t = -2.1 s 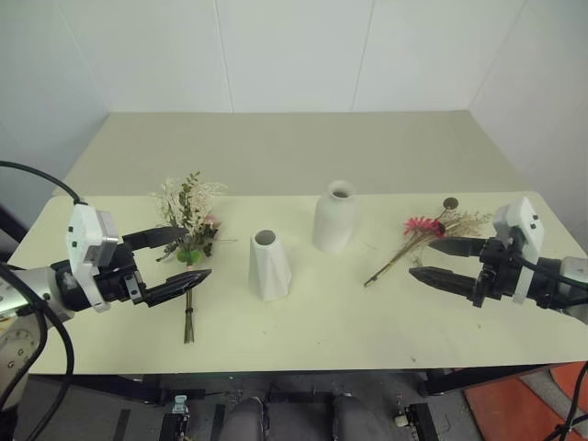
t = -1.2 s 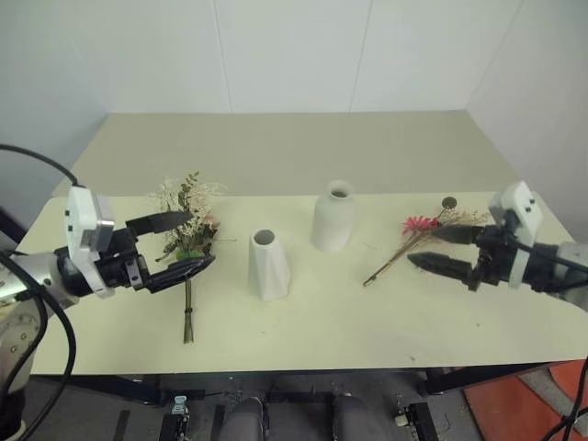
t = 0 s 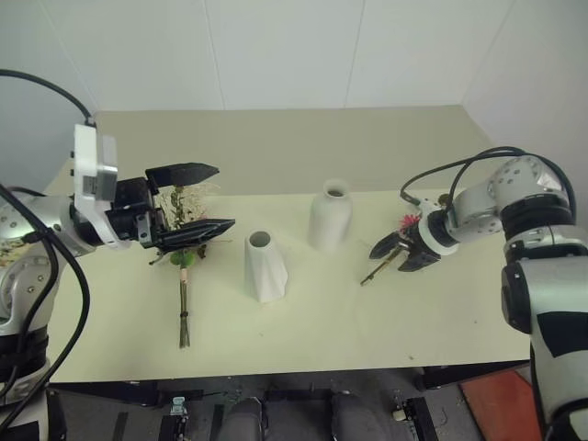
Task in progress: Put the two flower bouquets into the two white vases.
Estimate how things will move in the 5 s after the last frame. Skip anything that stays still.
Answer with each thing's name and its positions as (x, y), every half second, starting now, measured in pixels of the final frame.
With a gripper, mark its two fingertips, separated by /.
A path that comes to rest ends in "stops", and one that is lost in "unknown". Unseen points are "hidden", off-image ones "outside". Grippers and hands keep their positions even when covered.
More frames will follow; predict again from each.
red daisy bouquet with dried grass: (426, 232) (416, 214) (447, 112) (434, 30) (393, 34) (367, 69) (367, 108) (370, 134) (373, 135) (375, 136) (378, 136)
left gripper: (220, 171)/(235, 221) (220, 173)/(236, 223) (223, 171)/(239, 220) (227, 167)/(241, 218) (227, 166)/(241, 217) (228, 166)/(243, 217) (229, 167)/(243, 218) (225, 174)/(241, 222) (204, 207)/(226, 245) (172, 257)/(201, 281) (173, 285)/(197, 302)
right gripper: (369, 257)/(398, 270) (386, 239)/(394, 254) (404, 170)/(405, 186) (380, 113)/(377, 121) (351, 120)/(346, 125) (336, 155)/(331, 160) (349, 179)/(337, 190) (360, 201)/(343, 220) (359, 229)/(348, 255) (359, 227)/(353, 257) (351, 223)/(347, 255)

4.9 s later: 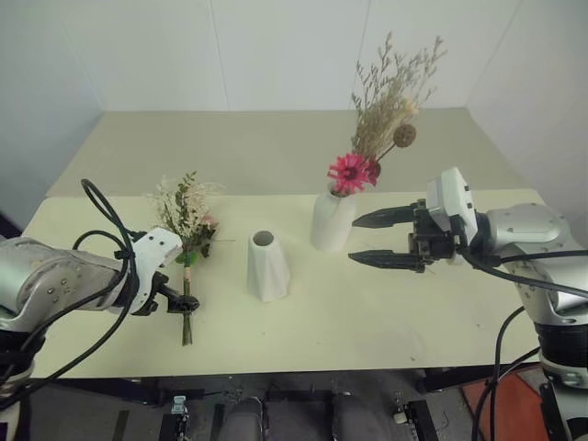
pink rose bouquet with white sprigs: (187, 242) (186, 237) (170, 175) (177, 104) (207, 43) (245, 36) (274, 71) (273, 94) (247, 108) (221, 121) (175, 148)
left gripper: (171, 285)/(198, 304) (180, 285)/(193, 291) (170, 240)/(179, 245) (180, 191)/(187, 194) (219, 139)/(227, 143) (261, 134)/(267, 140) (279, 172)/(284, 178) (276, 191)/(284, 200) (265, 204)/(280, 223) (254, 217)/(276, 245) (249, 222)/(273, 255)

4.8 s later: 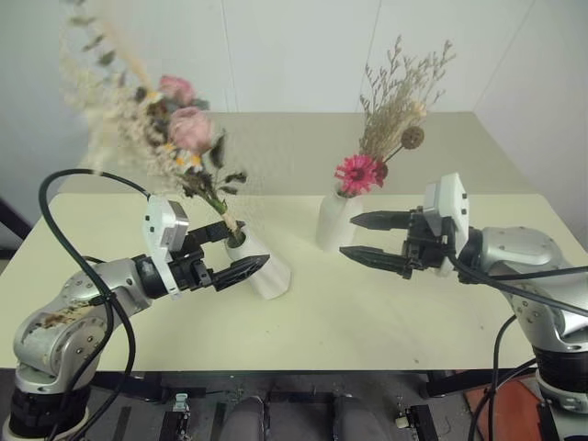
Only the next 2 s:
pink rose bouquet with white sprigs: (175, 142) (176, 156) (276, 161) stops
white faceted vase: (259, 265) (263, 264) (271, 266) stops
left gripper: (245, 223)/(270, 256) (254, 220)/(277, 253) (271, 216)/(299, 254) (235, 224)/(256, 259) (186, 229)/(207, 272)
right gripper: (349, 220)/(339, 249) (346, 221)/(337, 250) (345, 221)/(336, 249) (350, 224)/(340, 252) (409, 243)/(398, 268)

